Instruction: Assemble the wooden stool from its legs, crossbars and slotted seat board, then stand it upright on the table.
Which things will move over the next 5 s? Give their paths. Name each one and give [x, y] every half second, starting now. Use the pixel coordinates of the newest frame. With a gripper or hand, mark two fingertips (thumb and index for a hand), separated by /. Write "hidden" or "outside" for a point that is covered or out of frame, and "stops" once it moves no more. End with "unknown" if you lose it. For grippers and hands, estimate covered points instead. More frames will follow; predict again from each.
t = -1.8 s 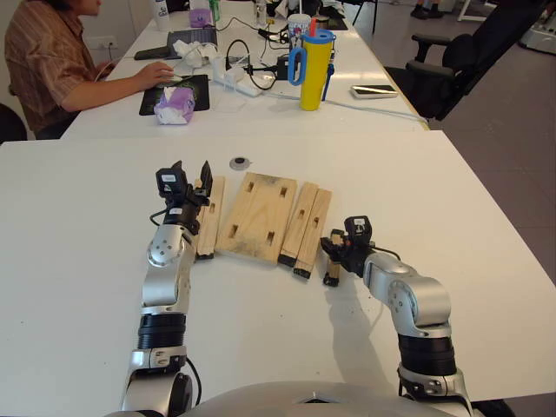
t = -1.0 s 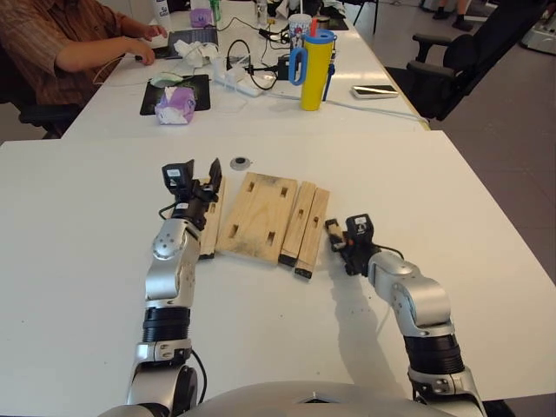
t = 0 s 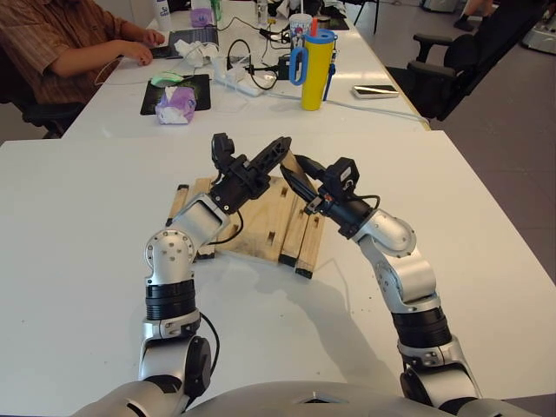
short wooden crossbar with black ends: [298, 172] [286, 169] [183, 173] [188, 179] [193, 185] [196, 188] [199, 189] [203, 189] [207, 190] stops
left gripper: [290, 137]/[288, 142] [272, 134]/[270, 139] [156, 144]/[162, 144] [162, 151]/[168, 151] [169, 157]/[175, 158] [178, 161]/[184, 162] [187, 164]/[193, 165] [195, 166]/[200, 167] [196, 165]/[205, 165] [188, 157]/[211, 157] [190, 144]/[214, 144]
right gripper: [281, 165]/[295, 155] [278, 175]/[293, 159] [308, 185]/[327, 173] [303, 188]/[322, 176] [298, 191]/[317, 179] [295, 193]/[313, 181] [293, 195]/[311, 182] [291, 196]/[310, 184] [290, 198]/[308, 186] [289, 200]/[307, 187] [286, 201]/[304, 188]

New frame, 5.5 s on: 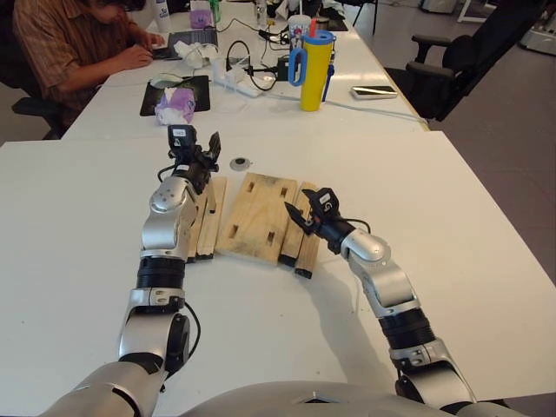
short wooden crossbar with black ends: [209, 191] [209, 191] [209, 191] [210, 191] [210, 191] [208, 176] [220, 113] [249, 99] [255, 110] [257, 113] [263, 142]
wooden stool leg: [212, 217] [212, 217] [212, 217] [212, 217] [214, 217] [218, 204] [243, 147] [289, 142] [293, 154] [297, 158] [304, 172]
left gripper: [191, 131]/[217, 131] [191, 130]/[217, 130] [183, 125]/[210, 124] [161, 122]/[192, 120] [196, 184]/[217, 184] [203, 170]/[212, 170] [215, 107]/[225, 108] [247, 94]/[256, 93] [254, 103]/[262, 103] [253, 114]/[262, 115] [243, 177]/[253, 189]
right gripper: [284, 202]/[301, 189] [282, 203]/[299, 190] [280, 204]/[297, 192] [281, 207]/[298, 194] [283, 209]/[299, 197] [286, 199]/[304, 189] [300, 158]/[316, 160] [320, 125]/[312, 144] [326, 114]/[318, 142] [323, 125]/[321, 146] [320, 148]/[325, 153]

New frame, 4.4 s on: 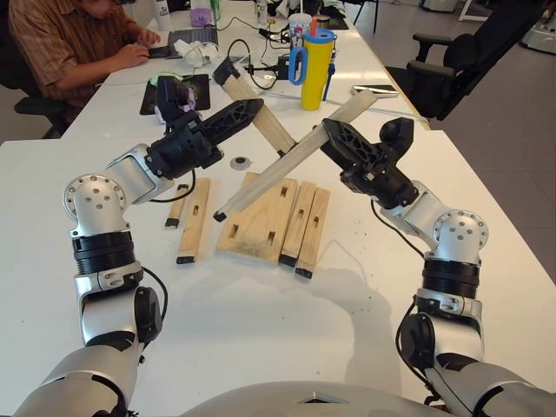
short wooden crossbar with black ends: [255, 108] [262, 136] [268, 164] [265, 178] [261, 181] [256, 190] [251, 202] [250, 207] [249, 209] [241, 220] [232, 230]
wooden stool leg: [295, 155] [303, 169] [310, 184] [305, 193] [304, 192] [299, 196] [292, 205] [291, 208] [291, 209] [285, 216] [278, 222]
slotted wooden seat board: [257, 217] [257, 217] [257, 217] [259, 217] [259, 218] [259, 219] [260, 220] [262, 222] [259, 224] [250, 230] [241, 235]
left gripper: [255, 102]/[264, 101] [245, 165]/[255, 174] [235, 228]/[246, 248] [247, 231]/[257, 254] [248, 231]/[258, 254] [248, 232]/[258, 255] [249, 233]/[259, 255] [250, 233]/[262, 254] [248, 237]/[259, 258] [237, 249]/[250, 271] [227, 262]/[241, 283]
right gripper: [323, 120]/[321, 144] [321, 143]/[324, 152] [318, 167]/[328, 159] [307, 180]/[313, 168] [303, 182]/[309, 168] [295, 190]/[304, 174] [284, 204]/[295, 185] [279, 211]/[292, 187] [283, 213]/[301, 189] [290, 222]/[309, 208] [296, 230]/[318, 227]
human hand on the left: [141, 51]/[149, 50] [142, 50]/[150, 49] [142, 49]/[151, 48] [145, 52]/[154, 50] [145, 53]/[154, 53] [155, 53]/[164, 55] [168, 55]/[175, 56] [172, 57]/[178, 57] [171, 57]/[177, 57] [165, 57]/[171, 58] [159, 56]/[165, 58]
human hand on the right: [150, 44]/[159, 41] [151, 44]/[160, 41] [152, 44]/[161, 41] [153, 44]/[163, 40] [154, 45]/[165, 41] [157, 47]/[166, 43] [163, 51]/[170, 47] [168, 52]/[176, 49] [167, 52]/[175, 49] [161, 53]/[169, 49] [155, 53]/[162, 49]

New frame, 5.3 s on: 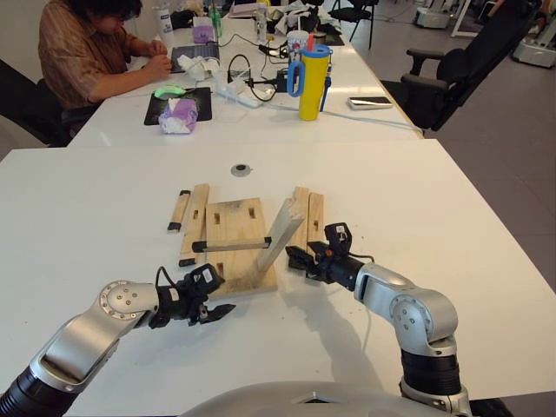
short wooden crossbar with black ends: [231, 245] [236, 233] [241, 219] [246, 215] stops
wooden stool leg: [281, 234] [284, 225] [285, 214] [290, 208] stops
wooden stool leg: [299, 228] [301, 231] [302, 229] [304, 226] [313, 202] [327, 96] [288, 139] [275, 168] [276, 189] [273, 206] [273, 216]
wooden stool leg: [315, 236] [319, 235] [321, 231] [330, 226] stops
slotted wooden seat board: [239, 247] [244, 238] [248, 228] [252, 224] [252, 221] stops
left gripper: [223, 281]/[236, 306] [228, 269]/[240, 295] [231, 255]/[242, 279] [236, 250]/[248, 274] [241, 219]/[257, 244] [252, 275]/[262, 301] [256, 206]/[261, 223] [257, 174]/[260, 187] [241, 169]/[255, 182] [245, 167]/[252, 179] [254, 173]/[253, 183]
right gripper: [286, 248]/[308, 242] [291, 254]/[312, 248] [296, 242]/[319, 237] [299, 242]/[319, 237] [306, 219]/[323, 215] [327, 134]/[346, 136] [315, 194]/[330, 182] [312, 225]/[323, 206] [312, 240]/[321, 219] [312, 253]/[320, 230] [312, 260]/[319, 236]
human hand on the left: [163, 57]/[169, 60] [168, 58]/[175, 60] [168, 58]/[175, 60] [168, 58]/[175, 60] [162, 48]/[169, 49] [162, 43]/[169, 46] stops
human hand on the right: [160, 54]/[167, 50] [164, 55]/[172, 52] [164, 55]/[172, 52] [164, 55]/[172, 52] [159, 43]/[167, 41] [159, 39]/[167, 36] stops

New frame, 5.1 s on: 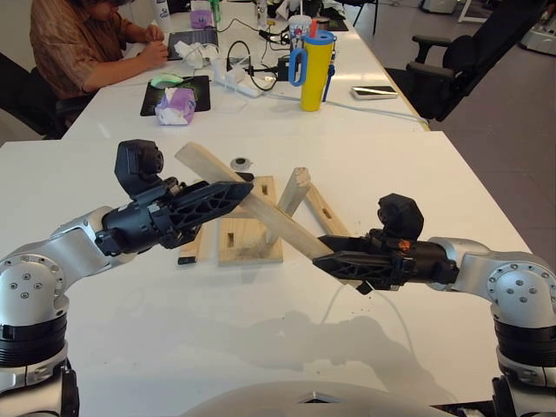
short wooden crossbar with black ends: [244, 212] [244, 212] [255, 203] [260, 202] [261, 202] [261, 202] [266, 202] [273, 202] stops
wooden stool leg: [288, 205] [290, 205] [298, 193] [304, 191] [305, 191] [305, 191] [309, 192] [316, 193] stops
wooden stool leg: [274, 217] [179, 220] [165, 203] [190, 202] [199, 204] [206, 201] [217, 199] [232, 201] stops
slotted wooden seat board: [250, 220] [252, 220] [255, 216] [258, 214] [260, 214] [260, 214] [263, 214] [270, 215] stops
left gripper: [255, 175]/[254, 185] [165, 191]/[168, 199] [153, 177]/[157, 186] [179, 178]/[189, 189] [192, 183]/[201, 198] [203, 180]/[208, 200] [219, 179]/[223, 199] [236, 181]/[241, 201] stops
right gripper: [312, 261]/[319, 237] [250, 255]/[263, 244] [247, 238]/[267, 232] [252, 249]/[273, 238] [251, 255]/[270, 242] [247, 256]/[267, 241] [243, 258]/[262, 242] [246, 244]/[262, 232] [269, 189]/[277, 185] [273, 212]/[279, 210] [275, 231]/[279, 230]
human hand on the left: [160, 43]/[167, 46] [161, 43]/[168, 46] [162, 43]/[169, 47] [160, 45]/[168, 48] [156, 40]/[162, 40] [158, 43]/[166, 46] [163, 47]/[173, 49] [169, 52]/[178, 55] [163, 49]/[172, 52] [160, 49]/[169, 51] [157, 47]/[166, 50]
human hand on the right: [156, 39]/[164, 36] [157, 41]/[165, 39] [156, 42]/[164, 41] [156, 43]/[163, 42] [155, 41]/[162, 40] [156, 43]/[164, 42] [161, 45]/[169, 44] [166, 49]/[175, 48] [161, 47]/[169, 45] stops

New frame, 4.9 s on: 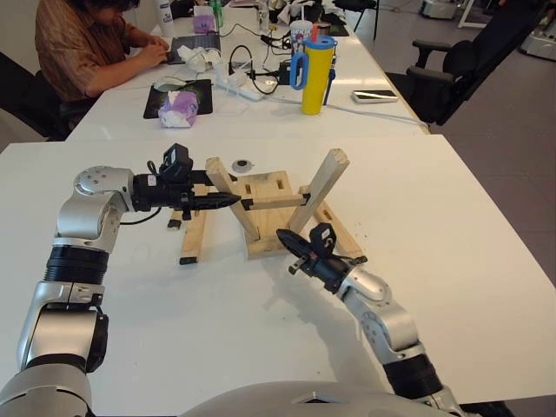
short wooden crossbar with black ends: [275, 202] [276, 201] [276, 201] [275, 202] [275, 202] [275, 202] [276, 202] [275, 202] [221, 222] [194, 242] [213, 228]
wooden stool leg: [318, 190] [320, 189] [319, 189] [316, 189] [316, 189] [315, 189] [318, 189] [316, 189] [260, 224] [232, 260] [247, 241]
wooden stool leg: [233, 199] [234, 198] [234, 199] [232, 200] [232, 200] [233, 200] [236, 200] [234, 200] [177, 204] [159, 225] [174, 207]
slotted wooden seat board: [272, 215] [273, 213] [272, 213] [270, 213] [270, 212] [270, 212] [273, 212] [271, 212] [244, 228] [242, 230] [242, 237]
left gripper: [237, 178]/[242, 198] [217, 169]/[222, 191] [214, 126]/[227, 145] [244, 108]/[266, 121] [201, 121]/[228, 130] [157, 133]/[190, 140] [183, 205]/[209, 218] [247, 264]/[256, 287] [244, 286]/[253, 308] [245, 291]/[253, 315] [217, 286]/[223, 309]
right gripper: [277, 231]/[281, 229] [271, 231]/[275, 229] [271, 229]/[275, 227] [269, 227]/[273, 225] [270, 224]/[275, 223] [272, 222]/[276, 220] [285, 210]/[289, 208] [313, 169]/[315, 166] [259, 211]/[261, 207] [225, 240]/[228, 236] [247, 223]/[249, 219]

